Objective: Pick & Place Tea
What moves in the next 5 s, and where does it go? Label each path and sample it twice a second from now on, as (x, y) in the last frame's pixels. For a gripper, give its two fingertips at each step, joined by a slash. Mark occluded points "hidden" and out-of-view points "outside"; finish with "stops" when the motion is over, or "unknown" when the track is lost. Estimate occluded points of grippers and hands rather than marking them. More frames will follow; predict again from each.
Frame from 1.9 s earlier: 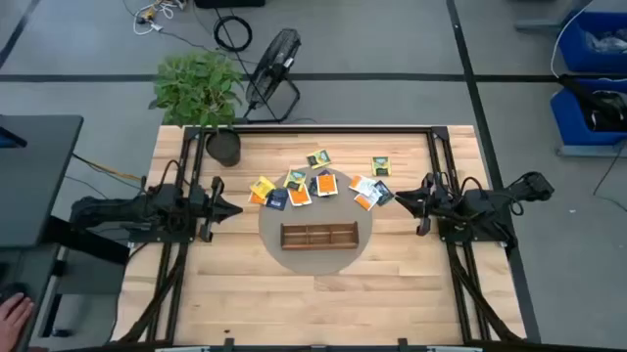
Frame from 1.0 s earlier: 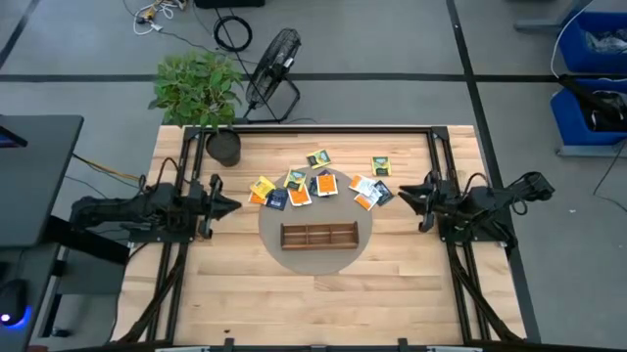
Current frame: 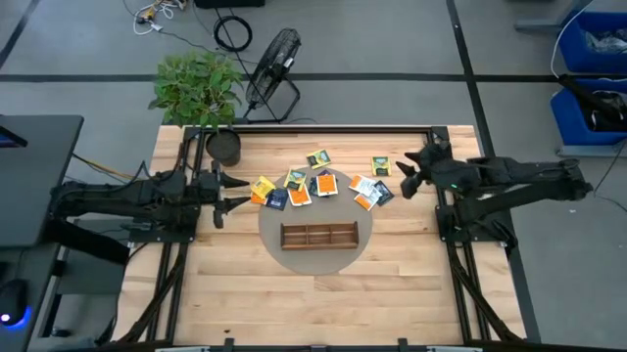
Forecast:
yellow-green tea bag: (381, 166) hidden (381, 166) (381, 166) hidden hidden hidden hidden hidden (344, 161) (337, 167)
robot's left gripper: (251, 184)/(252, 198) (252, 184)/(253, 199) (252, 184)/(253, 200) (252, 184)/(253, 200) (252, 184)/(253, 200) (252, 184)/(253, 200) (252, 184)/(253, 200) (252, 184)/(253, 200) (252, 185)/(253, 202) (266, 181)/(268, 198) (290, 183)/(290, 199)
robot's right gripper: (394, 163)/(403, 154) (381, 157)/(395, 148) (379, 167)/(393, 159) (378, 168)/(392, 162) (377, 177)/(391, 172) (377, 176)/(386, 173) (379, 176)/(379, 175) (376, 171)/(376, 170) (357, 172)/(357, 172) (347, 173)/(347, 173) (340, 179)/(340, 179)

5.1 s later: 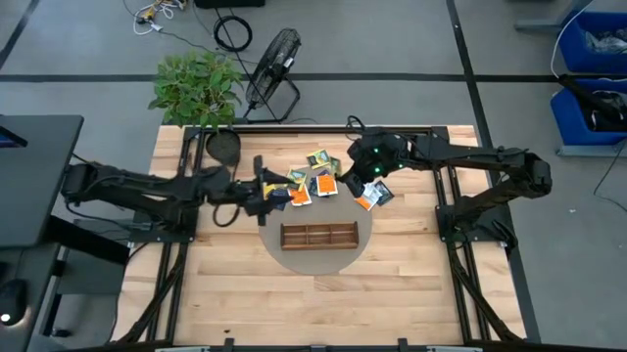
yellow-green tea bag: (336, 168) (331, 176) (329, 177) (329, 177) (329, 177) (329, 177) (322, 182) (308, 191) (293, 200) stops
robot's left gripper: (296, 182)/(296, 198) (320, 186)/(317, 198) (333, 184)/(327, 194) (333, 183)/(327, 191) (336, 184)/(331, 190) (335, 186)/(334, 187) (332, 181)/(332, 181) (315, 183)/(315, 183) (296, 201)/(296, 201) stops
robot's right gripper: (340, 181)/(340, 181) (338, 189)/(338, 189) (337, 190)/(337, 190) (337, 190)/(337, 190) (336, 190)/(336, 190) (336, 190)/(336, 190) (338, 197)/(338, 195) (344, 205)/(343, 195) (342, 213)/(337, 199) (332, 206)/(327, 192) (327, 207)/(323, 195)

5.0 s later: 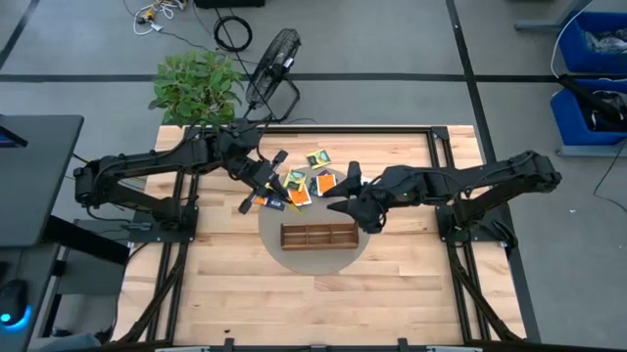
yellow-green tea bag: (294, 205) (297, 202) (302, 202) (299, 206) (296, 212) (298, 218) (299, 221) (299, 225) (299, 228) stops
robot's left gripper: (292, 202)/(292, 202) (297, 195)/(297, 196) (303, 192)/(303, 192) (291, 203)/(291, 203) (296, 211)/(296, 212) (295, 218)/(295, 218) (295, 217)/(295, 217) (295, 222)/(295, 222) (295, 225)/(295, 225) stops
robot's right gripper: (327, 207)/(323, 195) (327, 205)/(324, 191) (331, 201)/(332, 186) (335, 194)/(337, 179) (326, 196)/(328, 182) (318, 213)/(319, 201) (315, 216)/(316, 203) stops

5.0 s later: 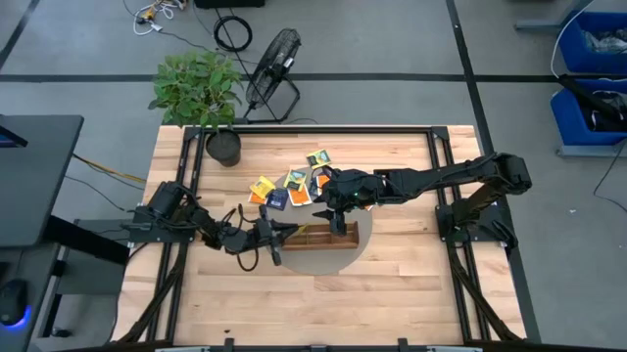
robot's left gripper: (298, 225)/(299, 228) (294, 217)/(297, 223) (294, 216)/(297, 222) (287, 200)/(294, 212) (279, 189)/(287, 202) (280, 194)/(288, 207) (280, 199)/(287, 212) (280, 200)/(287, 214) (280, 205)/(287, 218) (280, 200)/(288, 212) (280, 197)/(288, 209)
robot's right gripper: (313, 215)/(314, 202) (314, 215)/(315, 202) (314, 217)/(315, 204) (317, 212)/(318, 199) (326, 172)/(332, 163) (317, 162)/(325, 155) (321, 160)/(329, 156) (328, 170)/(334, 163) (357, 178)/(361, 167) (376, 186)/(380, 176) (370, 200)/(369, 184)

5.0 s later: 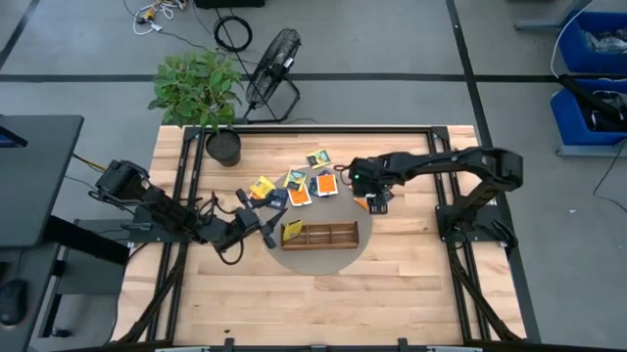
orange and white tea bag: (367, 198) (367, 198) hidden hidden hidden hidden (368, 198) (372, 198) (370, 197) (360, 192) (349, 187)
dark blue tea bag: (382, 193) (382, 193) hidden hidden hidden (383, 193) (386, 194) (390, 197) (391, 197) (395, 197) (399, 198)
robot's right gripper: (370, 200)/(369, 184) (369, 198)/(366, 181) (372, 201)/(369, 186) (368, 200)/(365, 186) (364, 199)/(362, 188) (364, 199)/(363, 187) (365, 197)/(364, 186) (374, 198)/(373, 186) (377, 205)/(376, 194) (377, 202)/(376, 200) (378, 190)/(378, 190)

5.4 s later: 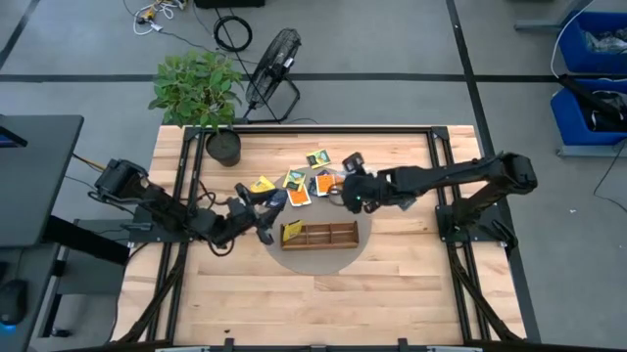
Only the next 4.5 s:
orange and white tea bag: (341, 183) (331, 184) (322, 186) (321, 187) (320, 187) (320, 187) (319, 187) (319, 187) (317, 191) (311, 192)
robot's left gripper: (279, 189)/(285, 201) (299, 178)/(305, 188) (310, 171)/(317, 182) (312, 171)/(318, 181) (314, 172)/(319, 182) (315, 170)/(319, 179) (319, 173)/(323, 180) (321, 177)/(321, 177) (322, 181)/(322, 181) (318, 182)/(318, 182)
robot's right gripper: (347, 177)/(347, 177) (330, 176)/(330, 176) (328, 184)/(328, 184) (326, 185)/(326, 185) (323, 184)/(323, 184) (322, 184)/(322, 184) (322, 183)/(322, 183) (323, 183)/(322, 183) (333, 177)/(330, 170) (337, 182)/(339, 168)

